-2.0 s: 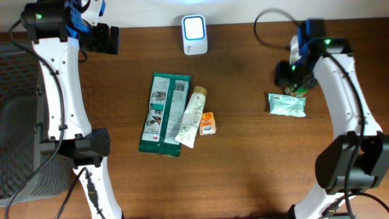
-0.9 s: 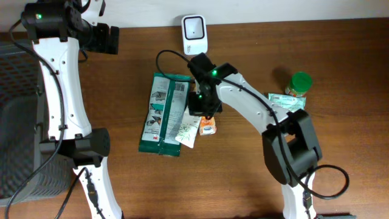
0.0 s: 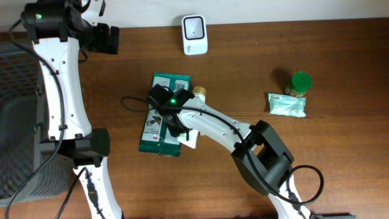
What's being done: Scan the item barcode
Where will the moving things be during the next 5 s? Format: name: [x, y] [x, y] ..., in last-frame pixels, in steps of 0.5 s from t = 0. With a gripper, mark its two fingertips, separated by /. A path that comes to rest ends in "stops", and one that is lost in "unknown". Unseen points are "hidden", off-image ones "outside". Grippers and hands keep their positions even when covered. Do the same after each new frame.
white tube with gold cap: [193, 117] [201, 117] [207, 113] [204, 108] [207, 109] [207, 109] [207, 109] [207, 106] [231, 85] [232, 81] [233, 77]
small orange tissue pack: hidden [216, 120] [223, 116] stops
robot's right gripper: [180, 129]/[193, 123] [194, 134]/[208, 124] [208, 133]/[211, 131] [208, 121]/[208, 121] [209, 123]/[220, 124] [204, 98]/[219, 95] [201, 104]/[209, 103] [205, 101]/[205, 101] [231, 79]/[231, 79] [231, 80]/[231, 80] [233, 73]/[233, 73]

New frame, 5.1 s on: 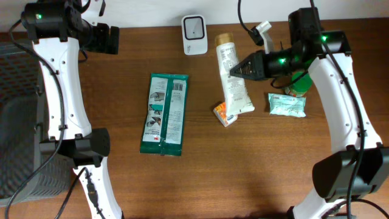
white tube with gold cap: [233, 76] [219, 39] [211, 26] [211, 26] [211, 26] [236, 27] [260, 91] [287, 116] [293, 117] stops
jar with green lid: [298, 85] hidden [298, 85] [298, 85] [298, 85] hidden hidden hidden hidden [306, 83] [306, 83]
mint green wipes pack: [287, 105] [287, 105] [287, 105] [287, 105] [287, 105] [287, 105] [289, 106] [308, 108] [314, 109] stops
robot's right gripper: [233, 72]/[233, 72] [210, 16]/[210, 16] [209, 27]/[209, 27] [209, 28]/[209, 28] [209, 28]/[209, 28] [225, 23]/[225, 23] [268, 94]/[268, 94] [286, 113]/[288, 113] [278, 85]/[296, 88] [269, 71]/[289, 72] [236, 99]/[255, 98]

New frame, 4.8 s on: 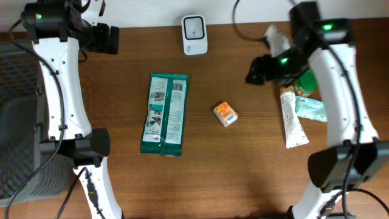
small orange tissue pack: [226, 114] [226, 114] [226, 114] [232, 106] [237, 97] [237, 94] [236, 93] [235, 92] [235, 92] [213, 87] [212, 71]
robot's right gripper: [247, 82]/[268, 81] [234, 106]/[251, 105] [206, 119]/[221, 114] [222, 124]/[237, 121] [235, 108]/[248, 106] [250, 97]/[260, 97] [234, 85]/[244, 85] [235, 93]/[244, 93] [238, 98]/[240, 98] [219, 93]/[219, 93] [219, 79]/[219, 79]

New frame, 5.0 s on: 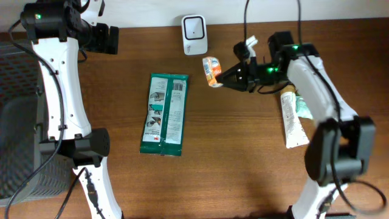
small orange tissue pack: [212, 71] [209, 59] hidden hidden hidden [255, 86] [264, 103] [274, 121] stops
robot's right gripper: [219, 79]/[219, 79] [220, 78]/[220, 78] [204, 9]/[204, 9] [204, 24]/[204, 24] [203, 28]/[203, 27] [245, 55]/[245, 54] [276, 119]/[276, 119] [263, 102]/[292, 104] [247, 102]/[275, 100] [196, 99]/[220, 98] [169, 111]/[189, 109]

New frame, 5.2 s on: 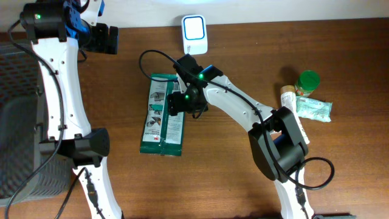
flat green and white packet: [164, 114] [164, 114] [164, 114] [164, 114] [164, 114] [164, 114] [164, 114] [164, 114] [172, 113] [181, 111] [184, 110]
robot's right gripper: [169, 113]/[190, 110] [170, 112]/[191, 109] [171, 113]/[191, 111] [171, 113]/[191, 111] [171, 113]/[191, 111] [171, 113]/[192, 112] [172, 113]/[192, 111] [172, 98]/[190, 99] [177, 107]/[192, 104] [194, 103]/[211, 103] [202, 96]/[223, 100]

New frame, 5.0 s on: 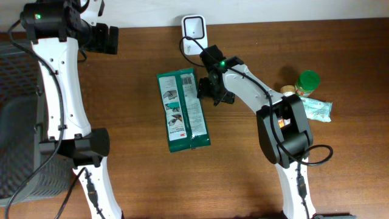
flat green and white packet: [184, 110] [184, 110] [184, 110] [184, 110] [184, 110] [184, 110] [184, 110] [184, 110] [193, 112] [203, 114] [203, 114]
robot's left gripper: [84, 40]/[117, 45] [84, 40]/[117, 45] [84, 40]/[117, 45] [84, 40]/[117, 45] [83, 36]/[116, 41] [119, 40]/[119, 40] [157, 73]/[157, 73] [167, 98]/[167, 98] [166, 101]/[166, 101] [182, 96]/[182, 96] [191, 105]/[191, 105]
robot's right gripper: [202, 96]/[223, 100] [202, 96]/[223, 100] [202, 96]/[223, 100] [202, 96]/[223, 100] [184, 96]/[203, 95] [199, 90]/[216, 91] [214, 82]/[230, 85] [214, 82]/[230, 85] [202, 91]/[219, 94] [218, 91]/[232, 94] [217, 113]/[225, 114]

